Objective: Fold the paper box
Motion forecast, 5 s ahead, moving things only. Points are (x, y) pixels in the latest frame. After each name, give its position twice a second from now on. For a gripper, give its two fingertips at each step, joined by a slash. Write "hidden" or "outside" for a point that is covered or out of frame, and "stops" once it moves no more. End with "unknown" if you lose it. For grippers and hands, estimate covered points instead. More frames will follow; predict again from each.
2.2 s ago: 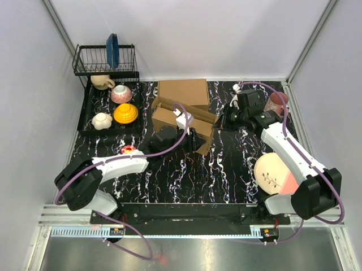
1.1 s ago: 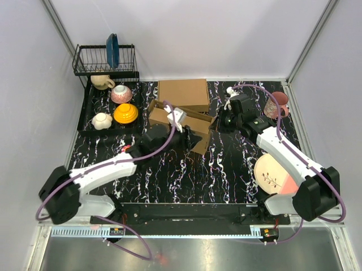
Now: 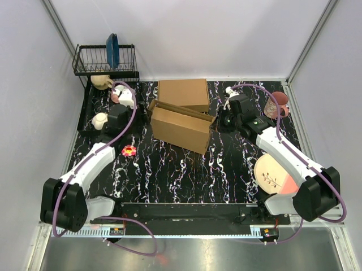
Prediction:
open brown cardboard box: (181, 126) (182, 126) (181, 126) (181, 126) (182, 124) (183, 123) (184, 124) (185, 126) (188, 128) (191, 132) (192, 132)
robot's left gripper: (140, 111)/(151, 112) (142, 103)/(153, 104) (148, 104)/(151, 104) (151, 107)/(151, 107) (152, 104)/(152, 104) (154, 103)/(154, 103) (157, 104)/(157, 104) (155, 110)/(155, 110) (158, 111)/(158, 111) (161, 119)/(161, 119) (163, 117)/(163, 117)
robot's right gripper: (211, 128)/(211, 128) (211, 128)/(211, 128) (211, 128)/(211, 128) (211, 127)/(211, 127) (212, 127)/(212, 127) (215, 126)/(215, 126) (219, 124)/(219, 124) (218, 126)/(218, 126) (221, 129)/(221, 129) (225, 130)/(225, 130) (226, 129)/(226, 129)

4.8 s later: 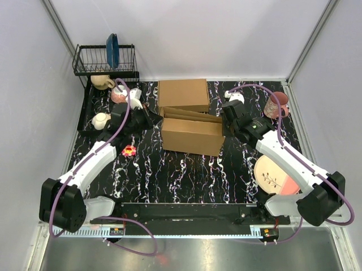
robot's right gripper: (226, 129)/(226, 129) (227, 129)/(227, 129) (228, 131)/(228, 130) (227, 131)/(231, 131) (227, 128)/(232, 129) (229, 127)/(229, 127) (229, 128)/(229, 128) (229, 128)/(233, 128) (215, 121)/(215, 121) (201, 130)/(201, 130) (199, 131)/(199, 131)

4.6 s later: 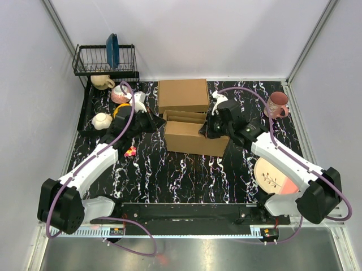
robot's right gripper: (200, 131)/(200, 131) (199, 130)/(199, 130) (199, 129)/(199, 129) (199, 129)/(199, 129) (199, 128)/(199, 128) (199, 129)/(199, 129) (199, 129)/(199, 129) (199, 129)/(199, 129) (199, 129)/(199, 129) (202, 131)/(204, 131) (226, 121)/(234, 120)

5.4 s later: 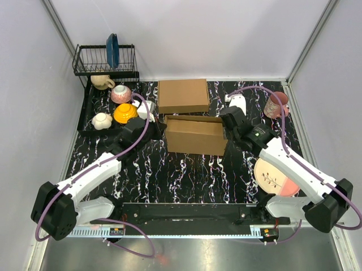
robot's right gripper: (229, 129)/(239, 128) (234, 124)/(239, 124) (232, 124)/(232, 124) (229, 124)/(229, 124) (230, 125)/(230, 125) (232, 123)/(232, 123) (233, 123)/(233, 123) (232, 121)/(232, 121) (234, 124)/(234, 124) (234, 128)/(234, 128) (232, 130)/(232, 130)

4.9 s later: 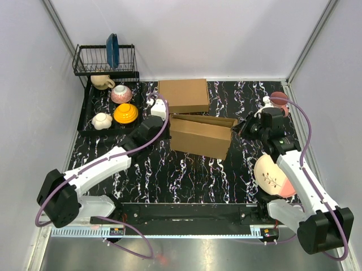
open brown cardboard box: (202, 137) (201, 138) (200, 139) (199, 141) (197, 138) (195, 135) (196, 136) stops
robot's left gripper: (169, 124)/(169, 124) (167, 128)/(167, 128) (165, 131)/(165, 131) (165, 131)/(165, 131) (161, 130)/(161, 130) (161, 129)/(161, 129) (164, 128)/(164, 128) stops
robot's right gripper: (232, 129)/(232, 129) (231, 131)/(231, 131) (230, 132)/(230, 132) (230, 138)/(234, 140) (235, 131)/(242, 134) (231, 121)/(239, 123) (228, 116)/(232, 117) (229, 117)/(231, 118) (230, 121)/(230, 122) stops

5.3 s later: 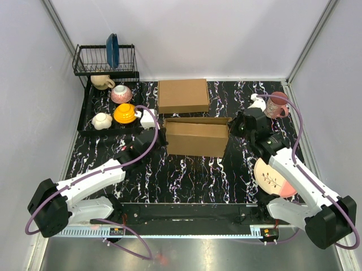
robot's left gripper: (164, 129)/(164, 129) (164, 129)/(164, 129) (158, 130)/(164, 130) (151, 128)/(164, 128) (154, 124)/(162, 124) (153, 122)/(164, 122) (153, 118)/(164, 118) (158, 120)/(165, 121) (162, 119)/(165, 119) (165, 119)/(165, 119) (165, 121)/(165, 121)

